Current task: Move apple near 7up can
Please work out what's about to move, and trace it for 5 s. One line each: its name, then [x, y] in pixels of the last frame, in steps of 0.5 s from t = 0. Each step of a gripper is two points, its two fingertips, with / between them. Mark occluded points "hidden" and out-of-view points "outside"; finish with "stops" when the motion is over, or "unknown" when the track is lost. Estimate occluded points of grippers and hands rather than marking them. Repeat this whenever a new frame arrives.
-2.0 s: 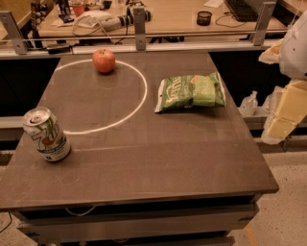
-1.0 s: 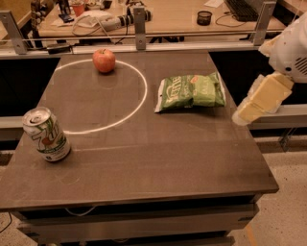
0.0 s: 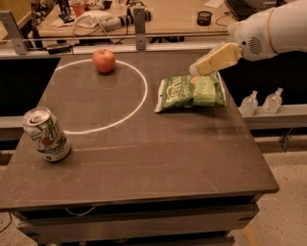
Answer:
robot gripper: [193, 71]/[229, 29] [177, 65]/[208, 27] [164, 64]/[193, 28] [153, 65]/[183, 32] [141, 67]/[172, 36] [128, 65]/[158, 36] [114, 64]/[144, 37] [102, 66]/[131, 40] [96, 69]/[122, 43] [94, 71]/[119, 45] [91, 73]/[116, 47]

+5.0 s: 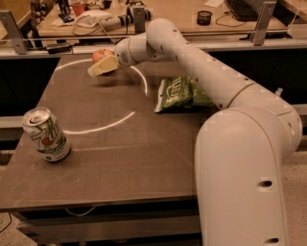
red apple: [104, 61] [104, 60] [104, 59] [105, 58] [105, 56] [102, 64] [95, 93] [92, 99] [89, 106] [86, 113] [84, 122]
robot gripper: [91, 73]/[116, 47] [93, 69]/[112, 48] [95, 66]/[108, 49] [97, 63]/[106, 48] [96, 62]/[107, 45] [93, 71]/[106, 52] [86, 101]/[100, 78] [82, 108]/[97, 85] [79, 115]/[93, 91] [76, 123]/[90, 98] [73, 133]/[88, 106]

